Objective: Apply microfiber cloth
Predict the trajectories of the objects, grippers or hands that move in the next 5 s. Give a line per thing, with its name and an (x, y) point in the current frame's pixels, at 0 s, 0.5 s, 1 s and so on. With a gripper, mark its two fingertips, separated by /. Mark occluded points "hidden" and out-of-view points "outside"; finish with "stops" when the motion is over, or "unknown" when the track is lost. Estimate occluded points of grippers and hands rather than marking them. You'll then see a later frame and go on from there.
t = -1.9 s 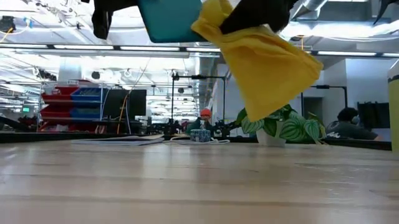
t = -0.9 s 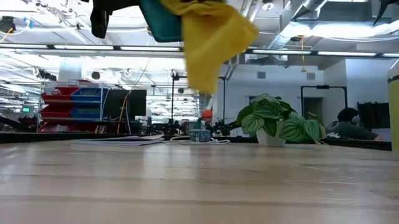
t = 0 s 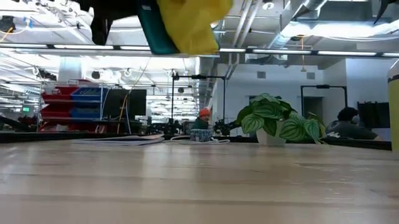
yellow microfiber cloth: (195, 12) (207, 17) (219, 21) (228, 25) (226, 26) (224, 26) (220, 32) (225, 51) (261, 70) (238, 40) (197, 5)
tablet in teal case: (170, 14) (170, 13) (170, 13) (171, 12) (169, 11) (168, 10) (167, 9) (164, 8) (152, 4) (147, 2) (151, 2)
right gripper: outside outside outside outside outside outside outside (175, 23)/(174, 19) (210, 29)/(208, 24) outside outside

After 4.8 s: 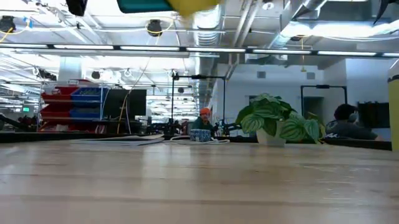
yellow microfiber cloth: (196, 2) (200, 8) (204, 13) (209, 17) (219, 15) (228, 12) (232, 12) (236, 14) (211, 4) (202, 2) (214, 6)
tablet in teal case: (150, 2) (153, 2) (156, 2) (160, 2) (166, 2) (172, 1) (172, 2) (171, 2) (167, 5) (169, 6) (164, 7)

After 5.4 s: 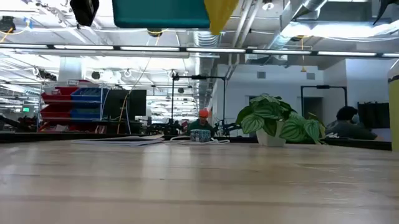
yellow microfiber cloth: (221, 6) (224, 9) (229, 33) (236, 62) (242, 91) (210, 139) (211, 147) stops
tablet in teal case: (161, 5) (148, 6) (147, 5) (147, 3) (148, 1) (138, 2) (122, 1) hidden hidden hidden hidden
right gripper: outside outside outside outside (199, 75)/(195, 71) (165, 125)/(157, 121) (167, 134)/(157, 129) outside outside outside outside

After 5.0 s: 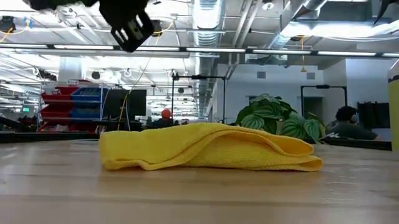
yellow microfiber cloth: (211, 147) (211, 147) (211, 147) (211, 147) (211, 147) (211, 147) (211, 147) (208, 151) (221, 42) (207, 28) (194, 15)
tablet in teal case: hidden (199, 35) (204, 49) (199, 40) (196, 47) (126, 41) (84, 5) (78, 7) (72, 10) (97, 9) (122, 8)
left gripper: outside outside outside (199, 16)/(195, 7) (190, 30)/(187, 22) (129, 30)/(127, 26) outside outside outside outside outside
right gripper: outside (248, 8)/(243, 5) (239, 25)/(236, 21) (238, 16)/(234, 12) (229, 18)/(226, 14) (231, 22)/(226, 17) (173, 87)/(168, 81) (172, 157)/(165, 153) (175, 14)/(172, 10) outside outside

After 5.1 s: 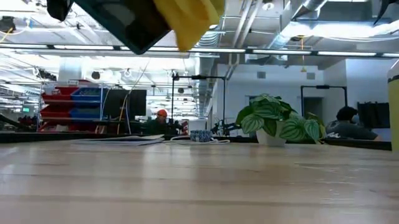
yellow microfiber cloth: (190, 11) (205, 7) (215, 11) (198, 21) (190, 10) (195, 9) (199, 7) (202, 9) (200, 18) hidden hidden
tablet in teal case: (128, 7) (124, 5) (128, 2) (127, 2) (137, 2) (136, 2) (135, 2) (134, 2) (134, 2) (138, 2) (145, 1)

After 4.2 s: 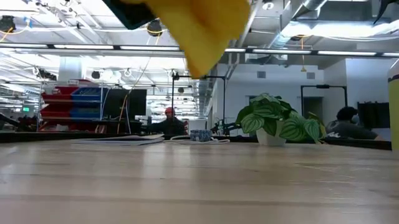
yellow microfiber cloth: (199, 22) hidden hidden hidden hidden hidden hidden (237, 7) (264, 75) (293, 134) (307, 147)
tablet in teal case: (134, 2) (140, 1) (147, 1) (153, 1) (150, 1) (147, 2) (142, 2) (134, 1) (118, 1) (108, 1) (122, 6)
right gripper: outside outside outside outside outside outside outside outside outside (257, 141)/(253, 137) (271, 143)/(258, 138)

